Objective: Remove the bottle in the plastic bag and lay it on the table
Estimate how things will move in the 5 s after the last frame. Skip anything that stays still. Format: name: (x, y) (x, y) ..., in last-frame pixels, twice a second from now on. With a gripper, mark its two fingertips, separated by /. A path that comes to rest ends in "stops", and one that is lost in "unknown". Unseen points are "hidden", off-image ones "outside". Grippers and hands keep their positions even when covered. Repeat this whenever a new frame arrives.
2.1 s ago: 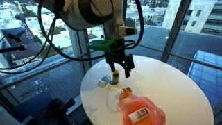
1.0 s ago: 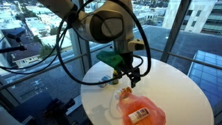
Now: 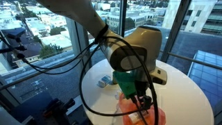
white bottle with dark label: (138, 115) (138, 115) (138, 115) (138, 115) (139, 116) (141, 117) (142, 113) (136, 108) (124, 104) (118, 96) (113, 88)
red plastic bag: (142, 112) (142, 112) (142, 112) (142, 112) (141, 113) (141, 113) (143, 111) (143, 110) (142, 110) (139, 108) (129, 106)
gripper: (140, 110)/(132, 95) (141, 120)/(133, 103) (143, 123)/(134, 107) outside/(135, 110) outside/(135, 111) (142, 124)/(137, 115) (144, 119)/(139, 111) (140, 113)/(135, 105) (126, 109)/(122, 102) (119, 99)/(114, 94) (115, 91)/(110, 86)

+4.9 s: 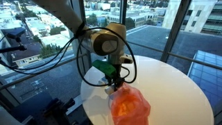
white bottle with dark label: (114, 88) (106, 89) (99, 89) (100, 91) (105, 89) (109, 84) (110, 83) (109, 81) (104, 75) (102, 72) (100, 71)
red plastic bag: (130, 106) (122, 106) (114, 107) (114, 109) (114, 109) (114, 109) stops
gripper: (115, 91)/(110, 87) (107, 91)/(102, 87) (100, 92)/(95, 88) (102, 96)/(96, 91) (106, 93)/(101, 88) (112, 86)/(107, 81) (114, 85)/(109, 81) (111, 84)/(105, 80) (106, 77)/(100, 75) (104, 73)/(98, 72) (102, 73)/(97, 72)

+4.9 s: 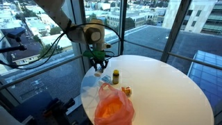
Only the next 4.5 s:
white bottle with dark label: (100, 71) (100, 71) (98, 72) (96, 73) (96, 75) (96, 77) stops
gripper: (102, 73)/(97, 72) (102, 73)/(97, 72) (101, 73)/(95, 72) (99, 76)/(94, 75) (100, 78)/(94, 77) (104, 70)/(94, 69) (105, 67)/(95, 66) (107, 70)/(97, 67) (105, 71)/(95, 65) (103, 67)/(93, 61)

